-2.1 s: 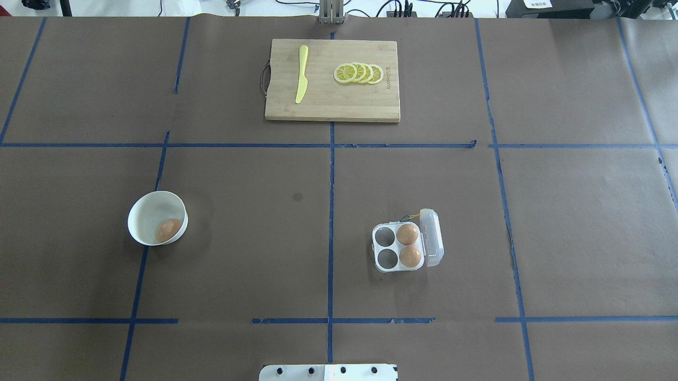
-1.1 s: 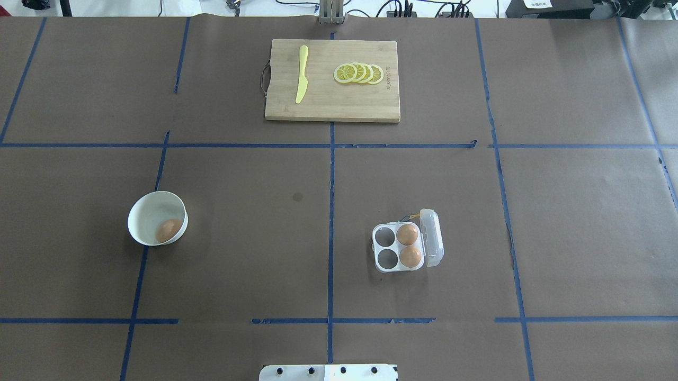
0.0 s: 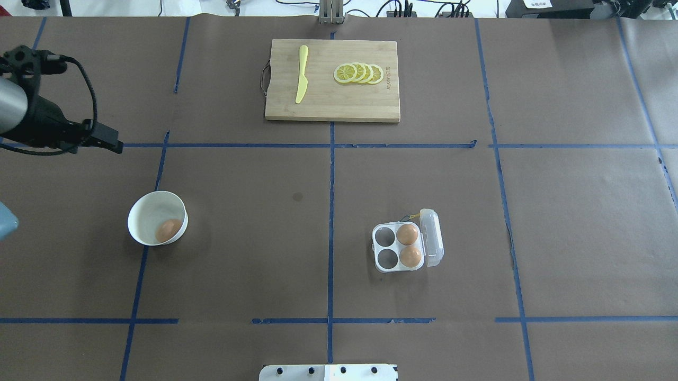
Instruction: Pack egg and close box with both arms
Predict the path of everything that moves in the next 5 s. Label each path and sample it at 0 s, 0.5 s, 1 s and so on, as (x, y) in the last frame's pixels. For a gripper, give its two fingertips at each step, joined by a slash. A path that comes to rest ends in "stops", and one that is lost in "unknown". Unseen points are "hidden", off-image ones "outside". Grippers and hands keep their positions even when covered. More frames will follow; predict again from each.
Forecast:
brown egg: (168, 230) (168, 230) (168, 230) (168, 230) (167, 230) (164, 231) (162, 233) (161, 234) (161, 235) (160, 234) (156, 223)
robot's left gripper: (78, 149)/(120, 150) (121, 190)/(160, 187) (137, 212)/(171, 208) (144, 216)/(176, 213) (145, 221)/(176, 218) (146, 227)/(177, 224) (145, 229)/(176, 226) (145, 232)/(176, 229) (146, 235)/(175, 232) (150, 234)/(178, 231) (140, 225)/(170, 220)

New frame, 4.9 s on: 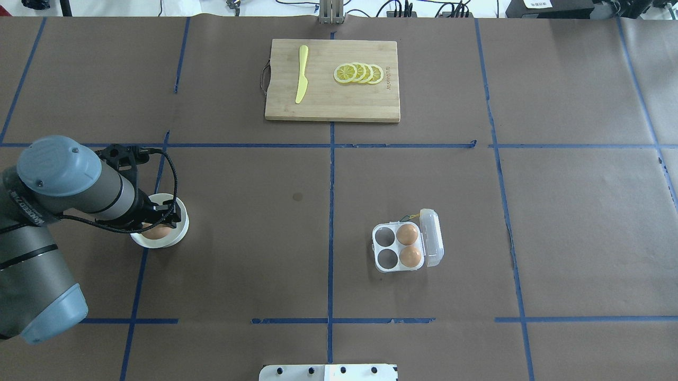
brown egg: (157, 229) (168, 193) (260, 190) (342, 217) (367, 226) (391, 235) stops
robot's left gripper: (143, 227)/(172, 223) (151, 191)/(181, 182) (257, 191)/(280, 175) (339, 227)/(361, 209) (371, 239)/(390, 221) (382, 240)/(402, 223) (380, 241)/(403, 222) (375, 232)/(404, 208) (352, 209)/(384, 185) (299, 180)/(338, 162) (227, 129)/(270, 122)
robot's right gripper: outside outside outside outside outside outside outside outside outside (663, 128)/outside (589, 162)/(620, 171)

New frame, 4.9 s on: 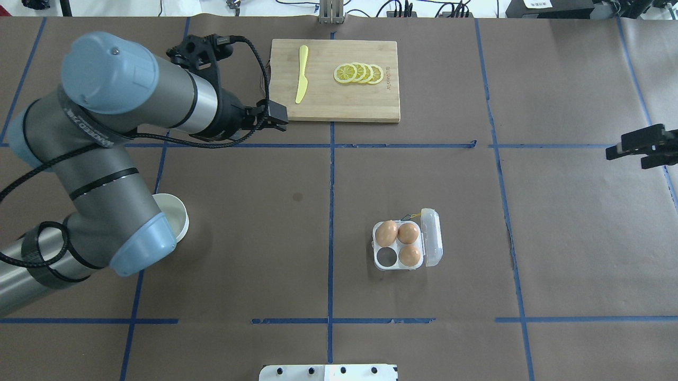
robot's left gripper: (238, 135)/(280, 126) (149, 100)/(192, 103) (111, 83)/(155, 90) (104, 79)/(148, 86) (95, 87)/(139, 94) (32, 101)/(74, 112) outside outside outside outside outside
robot's right gripper: (602, 157)/(634, 165) (519, 204)/(540, 209) (474, 232)/(475, 233) (418, 238)/(418, 238) (348, 230)/(349, 230) (330, 206)/(358, 213) (378, 161)/(422, 168) (498, 115)/(543, 108) (637, 119)/(677, 105) outside outside

